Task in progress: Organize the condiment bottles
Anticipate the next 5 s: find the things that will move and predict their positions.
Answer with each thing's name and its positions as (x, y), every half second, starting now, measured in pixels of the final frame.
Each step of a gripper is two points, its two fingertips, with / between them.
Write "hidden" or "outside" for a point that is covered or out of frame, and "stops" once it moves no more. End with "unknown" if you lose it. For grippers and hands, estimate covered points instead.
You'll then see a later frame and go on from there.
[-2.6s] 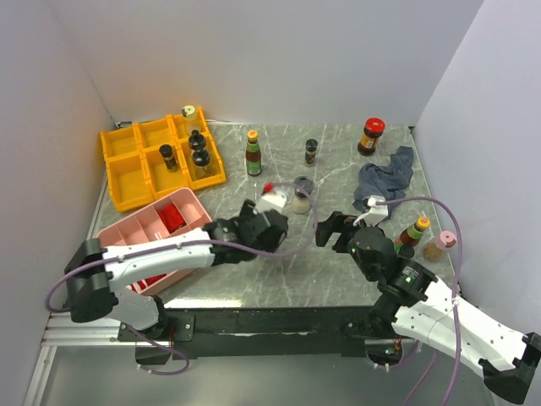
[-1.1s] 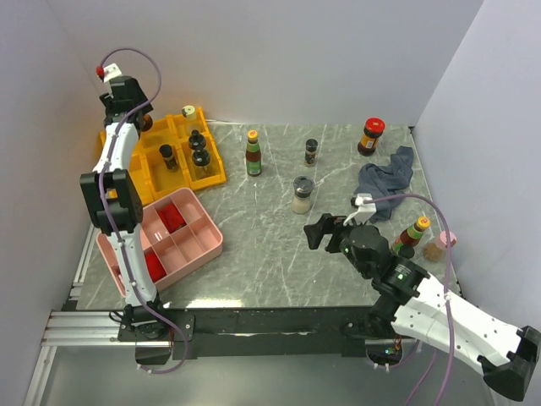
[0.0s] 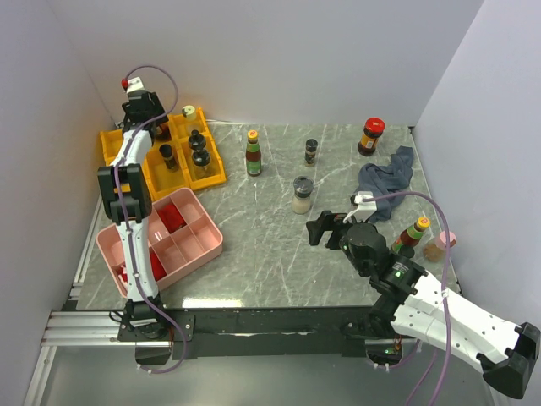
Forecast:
red-lidded sauce jar: (370, 136) (370, 136) (370, 136) (370, 136) (370, 136) hidden hidden (370, 136) (370, 138) (367, 146) (340, 157)
robot's left gripper: (144, 120)/(160, 114) (137, 107)/(159, 99) (125, 81)/(151, 70) (189, 147)/(216, 142) (229, 192)/(252, 195) (239, 209)/(260, 215) (241, 209)/(262, 217) (239, 207)/(261, 214) (237, 207)/(260, 214) (233, 205)/(256, 212) (224, 203)/(248, 208)
robot's right gripper: (308, 222)/(336, 221) (310, 221)/(337, 220) (308, 223)/(334, 221) (303, 211)/(331, 213) (314, 164)/(343, 172) (352, 120)/(378, 133) (363, 131)/(386, 142) (362, 129)/(383, 137) (366, 124)/(384, 130) (363, 135)/(383, 140) (337, 131)/(361, 134)

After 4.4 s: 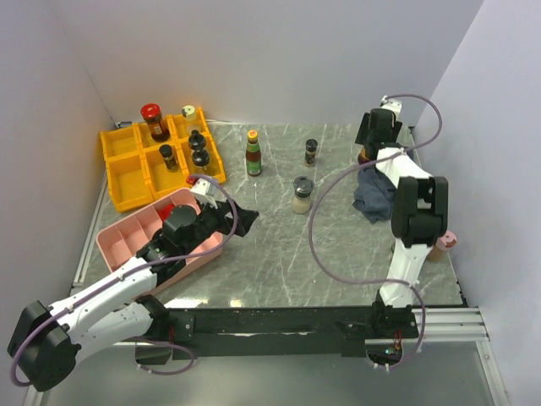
red-lidded sauce jar: (369, 146) (345, 154) (312, 186) (282, 231) (267, 251) (265, 253) (265, 253) (265, 253) (265, 253) hidden (232, 178)
robot's left gripper: (234, 205)/(257, 212) (225, 203)/(249, 209) (214, 202)/(238, 205) (199, 202)/(223, 200) (194, 207)/(219, 203) (198, 207)/(225, 204) (231, 224)/(258, 231) (250, 237)/(276, 250) (258, 240)/(277, 250) (248, 237)/(268, 246) (224, 180)/(247, 182)
robot's right gripper: (364, 135)/(384, 140) (342, 128)/(365, 131) (308, 173)/(332, 169) (272, 229)/(293, 220) (254, 250)/(274, 238) (247, 244)/(274, 230) (287, 209)/(317, 204) (312, 209)/(341, 209) stops

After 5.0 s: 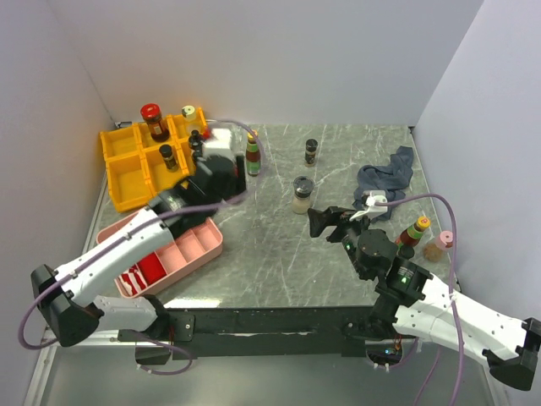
red-lidded sauce jar: (232, 178) (151, 142) (140, 130) (146, 127) (151, 130) (154, 133) stops
robot's left gripper: (218, 174)/(242, 175) (133, 130)/(155, 121) (125, 120)/(143, 111) (132, 117)/(151, 111) (139, 124)/(157, 119) (142, 127)/(160, 121) (130, 107)/(155, 95) (193, 141)/(219, 134) (244, 194)/(271, 201) (238, 204)/(264, 213) (233, 200)/(260, 208)
robot's right gripper: (310, 208)/(338, 208) (309, 210)/(336, 208) (306, 211)/(333, 209) (302, 211)/(330, 209) (302, 211)/(330, 208) (303, 210)/(331, 208) (301, 212)/(329, 210) (299, 210)/(329, 215) (321, 209)/(349, 223) (372, 197)/(392, 221) (429, 198)/(441, 229)

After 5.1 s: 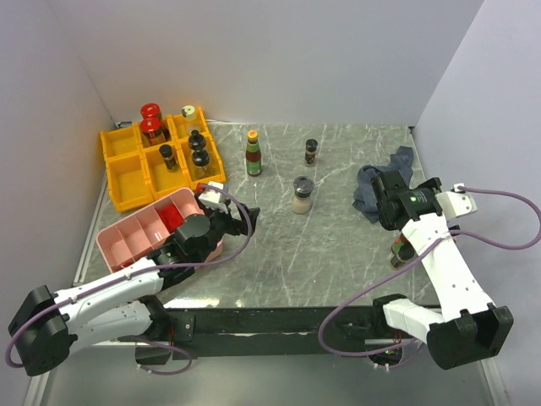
yellow-capped sauce bottle: (410, 237) (410, 237) (410, 237) (408, 232) (398, 212) (356, 211) (304, 231) (277, 239) (271, 240) stops
robot's left gripper: (230, 200)/(258, 208) (229, 200)/(257, 207) (225, 198)/(254, 205) (223, 197)/(252, 203) (216, 196)/(245, 201) (200, 197)/(229, 197) (193, 203)/(220, 200) (192, 209)/(219, 205) (195, 211)/(223, 207) (239, 208)/(267, 214) (259, 216)/(282, 226)
robot's right gripper: (432, 201)/(444, 232) (427, 207)/(440, 235) (421, 206)/(432, 229) (424, 211)/(429, 222) (411, 185)/(419, 195) (352, 179)/(364, 183) (294, 213)/(305, 211) (265, 225)/(275, 219) (256, 221)/(282, 207) (315, 189)/(345, 190) (316, 195)/(345, 196)

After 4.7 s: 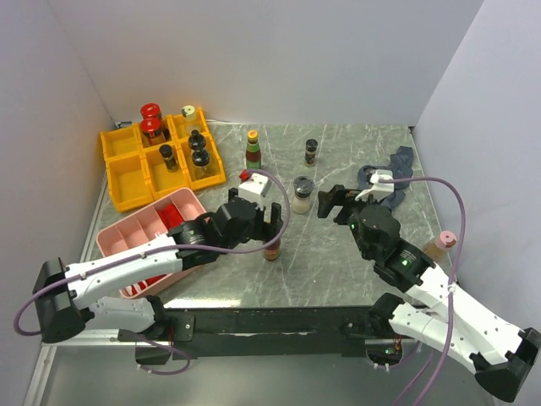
yellow-capped sauce bottle: (271, 240) (271, 240) (271, 240) (244, 207) hidden (114, 126) (112, 127) (117, 126) stops
robot's left gripper: (255, 212)/(281, 222) (263, 216)/(281, 224) (269, 222)/(277, 225) (242, 197)/(253, 199) (145, 117)/(157, 113) (95, 105)/(105, 99) (94, 109)/(102, 104) (103, 113)/(112, 109) (97, 115)/(119, 104) (81, 84)/(108, 69) (141, 111)/(164, 96)
robot's right gripper: (320, 192)/(350, 194) (315, 196)/(344, 197) (314, 196)/(342, 197) (312, 198)/(340, 199) (311, 199)/(339, 199) (308, 199)/(335, 198) (304, 201)/(331, 199) (302, 202)/(330, 201) (301, 203)/(329, 201) (299, 204)/(326, 202) (307, 191)/(336, 198)

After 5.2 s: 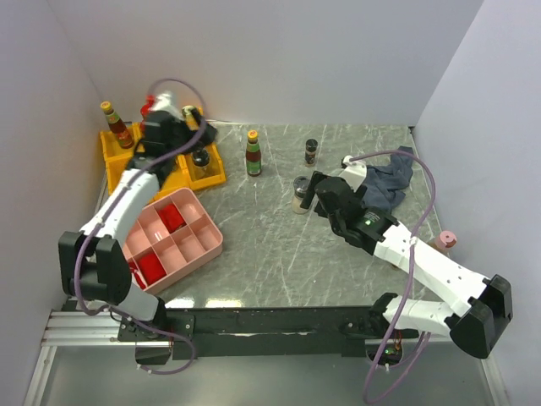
yellow-capped sauce bottle with green label: (253, 154) (253, 154) (253, 154) (253, 154) (253, 154) (246, 152) (192, 118) (127, 116) (108, 123) (110, 126) (117, 131)
robot's left gripper: (193, 140)/(217, 132) (222, 133)/(249, 132) (238, 136)/(262, 138) (246, 133)/(263, 135) (250, 132)/(260, 134) (246, 132)/(256, 133) (188, 93)/(199, 92) (108, 86)/(119, 83) (85, 97)/(95, 93) (92, 104)/(102, 100) (100, 115)/(109, 111)
robot's right gripper: (308, 193)/(337, 202) (308, 201)/(337, 205) (305, 200)/(333, 201) (304, 200)/(333, 201) (304, 200)/(332, 201) (304, 200)/(333, 201) (306, 198)/(334, 199) (306, 199)/(334, 200) (303, 201)/(332, 202) (302, 202)/(330, 203) (300, 204)/(329, 205)

